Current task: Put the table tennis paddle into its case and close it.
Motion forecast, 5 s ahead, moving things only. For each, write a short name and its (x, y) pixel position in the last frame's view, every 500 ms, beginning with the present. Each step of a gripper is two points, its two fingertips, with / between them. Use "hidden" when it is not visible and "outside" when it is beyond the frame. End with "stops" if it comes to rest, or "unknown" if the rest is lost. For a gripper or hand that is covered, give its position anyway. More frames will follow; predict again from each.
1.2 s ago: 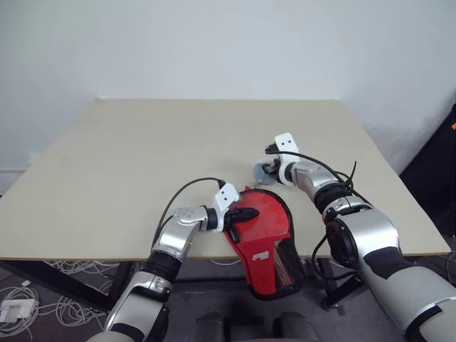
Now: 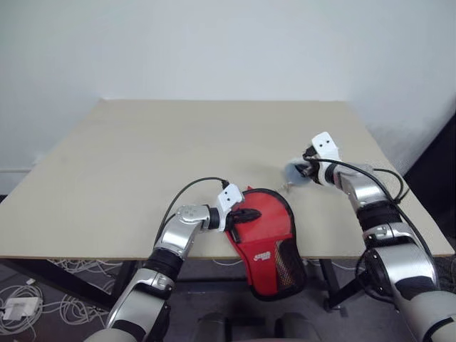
blue and white plush keychain: (299, 172) (306, 187) (305, 191) (305, 195) (304, 196) (302, 197) (304, 199) (313, 210) (318, 224) (323, 253) (326, 286)
right gripper: (294, 166)/(299, 165) (306, 185)/(311, 181) (302, 189)/(314, 179) (298, 189)/(315, 173) (293, 189)/(310, 174) (293, 197)/(308, 183) (298, 198)/(308, 191) (310, 210)/(316, 204) (315, 225)/(321, 219) (321, 255)/(324, 246) (326, 290)/(326, 277)

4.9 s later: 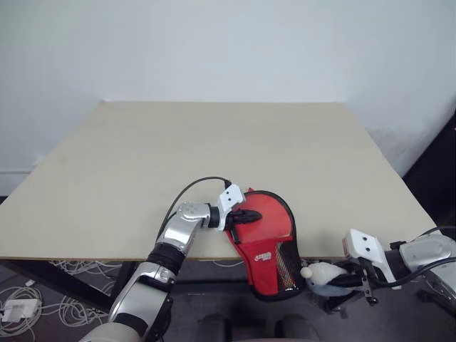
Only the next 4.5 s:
red and black paddle case: (267, 241) (267, 241) (268, 241) (269, 242) (268, 242) (268, 242) (281, 212) (302, 199) (325, 192) (325, 192)
blue and white plush keychain: (326, 279) (323, 311) (312, 296) (304, 283) (314, 309) hidden (301, 286) (311, 269) (325, 247) (321, 249)
left gripper: (262, 215)/(260, 219) (262, 214)/(260, 218) (261, 212)/(259, 216) (255, 202)/(257, 208) (228, 173)/(247, 189) (211, 183)/(229, 194) (208, 187)/(228, 197) (203, 189)/(223, 199) (197, 191)/(217, 200) (162, 190)/(183, 196)
right gripper: (326, 283)/(326, 270) (324, 316)/(325, 301) (311, 273)/(311, 248) (292, 219)/(296, 191) (273, 199)/(290, 192) (273, 197)/(281, 196) (297, 183)/(300, 184) (326, 174)/(328, 174) (354, 166)/(357, 165) (306, 176)/(327, 172)

